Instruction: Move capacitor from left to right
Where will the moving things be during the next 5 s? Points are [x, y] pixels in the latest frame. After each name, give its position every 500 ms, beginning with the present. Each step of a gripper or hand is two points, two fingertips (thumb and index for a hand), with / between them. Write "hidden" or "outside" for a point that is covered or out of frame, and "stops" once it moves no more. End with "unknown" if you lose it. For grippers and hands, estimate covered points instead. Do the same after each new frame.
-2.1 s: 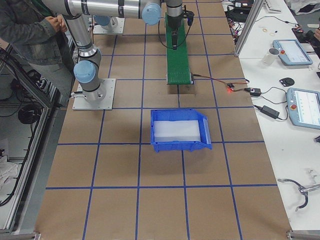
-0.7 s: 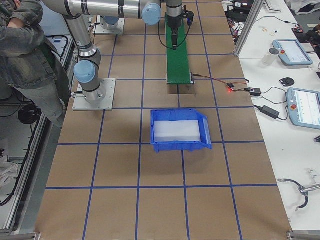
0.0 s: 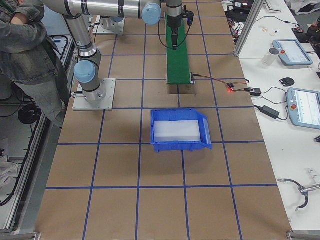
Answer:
robot's left gripper: outside outside outside outside outside/[154, 2] outside/[153, 4] [154, 0]/[153, 4] [153, 1]/[152, 4] [153, 2]/[152, 4] [153, 1]/[152, 3] outside

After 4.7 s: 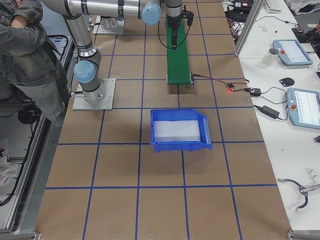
robot's left gripper: outside/[154, 1] outside/[163, 1] [168, 5]/[167, 8] [168, 11]/[167, 13] [169, 17]/[169, 19] [172, 18]/[172, 19] [175, 15]/[175, 17] [173, 14]/[173, 16] [170, 15]/[170, 17] [167, 16]/[167, 18] [169, 16]/[169, 18]

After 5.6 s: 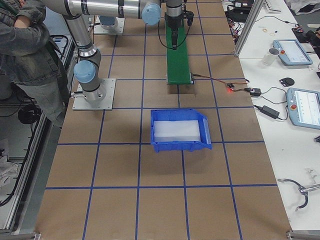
robot's left gripper: [172, 15]/[172, 18] [175, 9]/[175, 15] [179, 1]/[179, 8] [179, 0]/[179, 6] outside/[179, 6] outside/[179, 5] outside/[180, 2] outside/[177, 0] outside/[172, 2] outside/[169, 1] outside/[168, 0]
robot's right gripper: [175, 41]/[175, 50] [175, 41]/[175, 50] [175, 41]/[175, 50] [175, 41]/[175, 50] [174, 42]/[174, 51] [173, 44]/[173, 54] [173, 44]/[173, 55] [173, 47]/[173, 57] [175, 50]/[175, 60] stops

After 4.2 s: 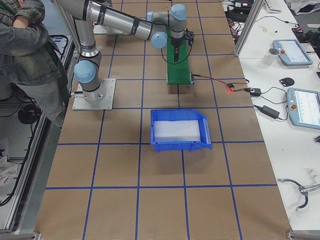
robot's right gripper: [176, 51]/[176, 61] [177, 51]/[176, 62] [177, 51]/[177, 62] [178, 52]/[178, 62] [180, 50]/[180, 61] [179, 52]/[180, 62] [177, 54]/[177, 65] [175, 54]/[175, 64] [175, 54]/[175, 64] [175, 55]/[175, 65] [175, 59]/[175, 66]

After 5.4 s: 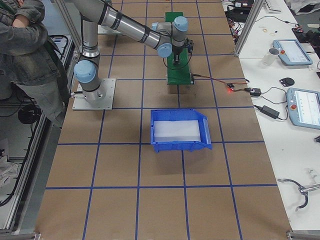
small black capacitor: [177, 62] [177, 68] [178, 73] [178, 79] [180, 95] [182, 111] [182, 119] [182, 126] [181, 129] [178, 129] [178, 129]
bystander's hand: [19, 1]/[22, 5] [22, 0]/[25, 4] [25, 0]/[28, 3] [28, 0]/[31, 3] [17, 13]/[20, 19] [6, 29]/[9, 37] [6, 32]/[9, 40] [6, 35]/[9, 42] outside outside outside
robot's right gripper: [175, 61]/[175, 64] [177, 57]/[177, 60] [178, 62]/[178, 66] [177, 77]/[177, 80] [178, 95]/[178, 100] [181, 110]/[183, 114] [181, 118]/[183, 123] [180, 124]/[181, 129] [178, 127]/[179, 132] [179, 123]/[181, 132] [181, 115]/[184, 128]

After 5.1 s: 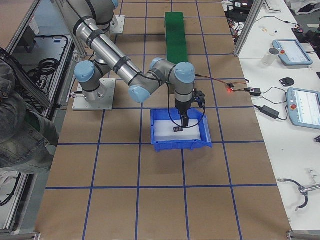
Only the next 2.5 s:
robot's right gripper: [181, 114]/[184, 127] [180, 98]/[181, 111] [183, 68]/[183, 80] [181, 48]/[180, 58] [177, 41]/[175, 50] [176, 40]/[174, 50]

